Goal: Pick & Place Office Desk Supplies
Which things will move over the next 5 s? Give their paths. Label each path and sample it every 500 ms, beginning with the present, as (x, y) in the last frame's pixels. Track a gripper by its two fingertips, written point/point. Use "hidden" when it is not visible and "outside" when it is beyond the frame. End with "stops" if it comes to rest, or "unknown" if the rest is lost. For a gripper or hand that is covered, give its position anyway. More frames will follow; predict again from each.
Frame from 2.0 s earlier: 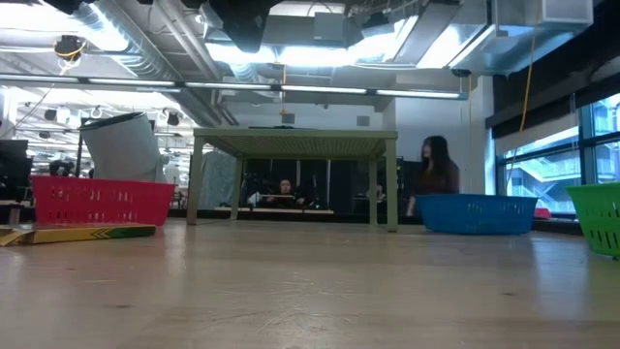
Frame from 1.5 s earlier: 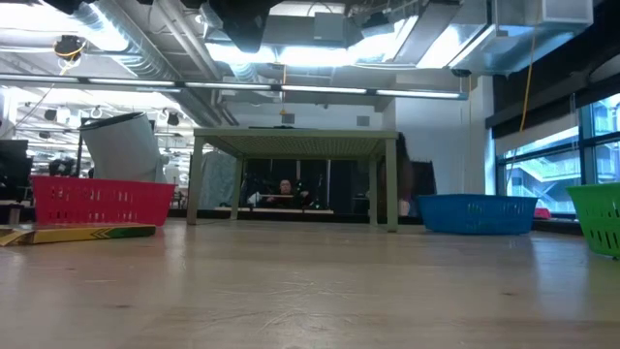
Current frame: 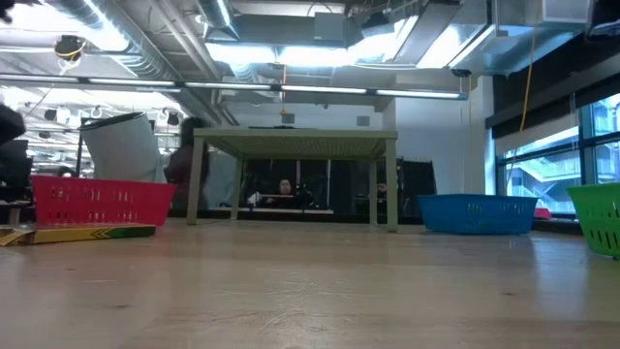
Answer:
yellow coil keychain: hidden hidden hidden hidden hidden hidden (59, 149) (198, 2) hidden hidden hidden
robot's left gripper: outside outside outside outside outside outside (62, 91)/(55, 89) outside outside outside outside
robot's right gripper: outside outside (618, 150)/(608, 152) (616, 151)/(606, 152) (616, 151)/(606, 152) (606, 147)/(598, 149) (561, 124)/(558, 129) (486, 14)/(474, 42) outside outside outside

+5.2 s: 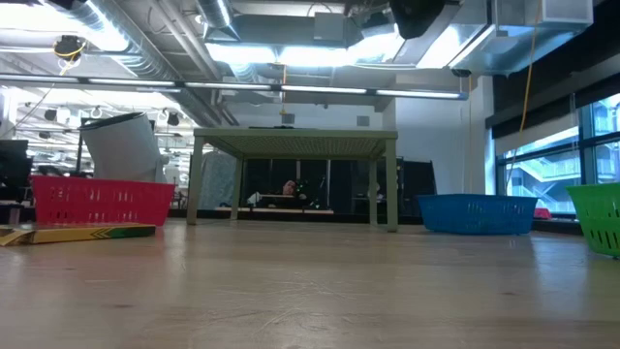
yellow coil keychain: hidden hidden hidden hidden (403, 59) (442, 80) (471, 134) (479, 176) (469, 184) (470, 184) hidden
robot's right gripper: outside outside outside outside (395, 47)/(394, 49) (450, 80)/(450, 81) (475, 127)/(476, 126) (486, 175)/(489, 174) (473, 182)/(476, 182) (471, 183)/(478, 181) (463, 183)/(475, 180)

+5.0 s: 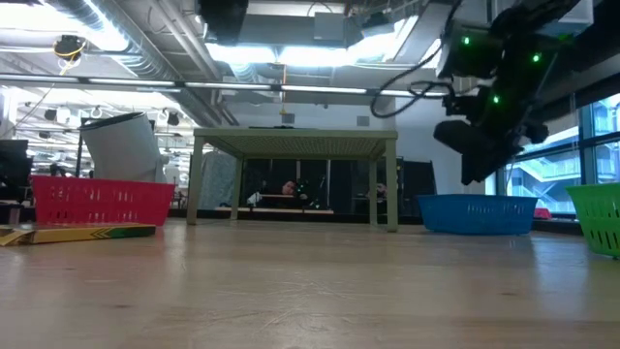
robot's left gripper: outside (8, 115)/outside outside outside outside outside outside outside outside (43, 69)/(43, 69) outside
robot's right gripper: (463, 183)/(475, 180) (433, 118)/(441, 120) (436, 93)/(443, 97) (431, 86)/(438, 89) (430, 84)/(436, 86) (459, 99)/(460, 105) (478, 97)/(475, 106) (477, 96)/(475, 106) (477, 96)/(474, 106) (474, 94)/(472, 104) (472, 92)/(470, 102)

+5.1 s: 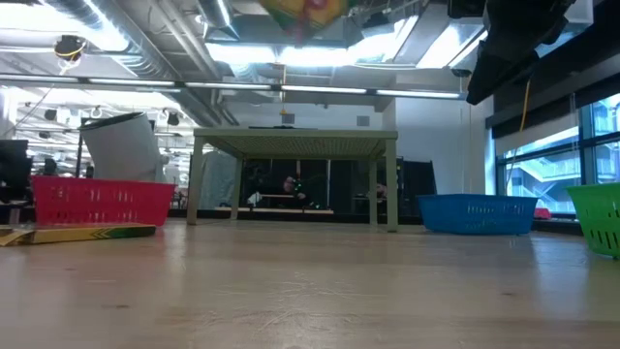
yellow Crayola crayon box: (304, 4) (289, 26) (260, 74) (193, 115) (131, 141) (115, 167) (118, 178) (118, 185) stops
robot's left gripper: outside outside (290, 7)/(290, 7) (210, 62)/(210, 62) (150, 105)/(150, 105) (132, 130)/(133, 130) (126, 135)/(132, 138) (140, 104)/(145, 106) outside outside outside
robot's right gripper: (472, 92)/(470, 102) (471, 92)/(469, 102) (471, 92)/(469, 102) (471, 91)/(469, 102) (470, 90)/(468, 101) (469, 90)/(468, 100) (470, 90)/(467, 100) (429, 61)/(432, 75) (401, 28)/(404, 46) (394, 33)/(400, 49) (389, 64)/(395, 76)

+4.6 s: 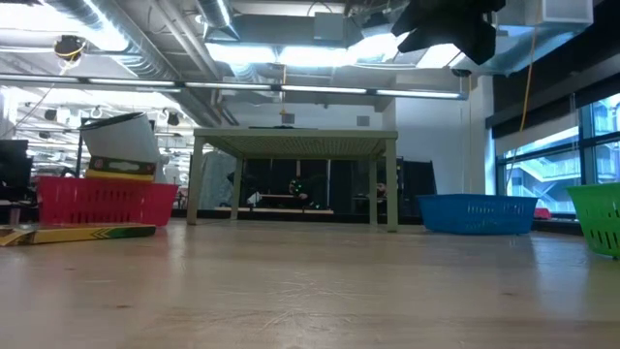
tan rubber band: hidden hidden hidden hidden hidden hidden (242, 102) (298, 95) (378, 68) (357, 29) (352, 20)
robot's left gripper: outside outside outside outside outside outside (271, 31)/(271, 31) (316, 6)/(316, 6) outside outside outside
robot's right gripper: (394, 35)/(400, 50) (388, 69)/(394, 80) (388, 69)/(394, 80) (388, 69)/(394, 80) (385, 65)/(391, 77) (384, 27)/(388, 42) (371, 12)/(374, 31) (358, 2)/(356, 23) outside/(347, 14) outside/(347, 11) outside/(343, 18)

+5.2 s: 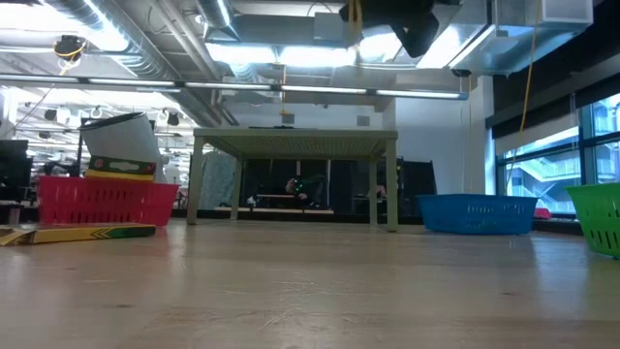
tan rubber band: (355, 24) (354, 30) (369, 47) (455, 66) (582, 64) hidden hidden hidden hidden hidden hidden
robot's left gripper: outside outside outside outside outside outside outside (233, 4)/outside outside outside outside
robot's right gripper: outside/(343, 17) (343, 6)/(343, 8) (347, 28)/(347, 28) (443, 37)/(443, 37) outside outside outside outside outside outside outside

